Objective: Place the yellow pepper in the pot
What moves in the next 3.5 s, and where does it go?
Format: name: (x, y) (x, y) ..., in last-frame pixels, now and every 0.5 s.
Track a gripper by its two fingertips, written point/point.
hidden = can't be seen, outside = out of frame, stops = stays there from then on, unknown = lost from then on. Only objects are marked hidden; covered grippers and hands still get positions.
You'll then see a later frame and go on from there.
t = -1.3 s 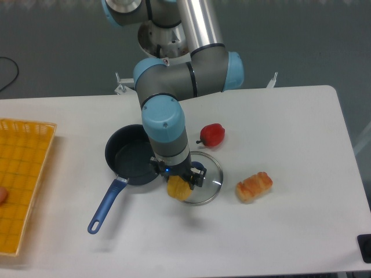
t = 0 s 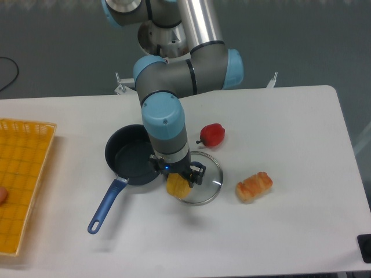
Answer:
yellow pepper: (179, 183) (168, 182) (151, 170) (140, 159) (136, 154) (136, 151) (141, 152) (142, 163)
gripper: (195, 185)/(176, 179) (185, 186)/(165, 180) (167, 178)/(148, 170) (150, 163)/(134, 153) (146, 159)/(131, 148) (143, 159)/(126, 146) (146, 160)/(123, 143) (156, 166)/(132, 149)

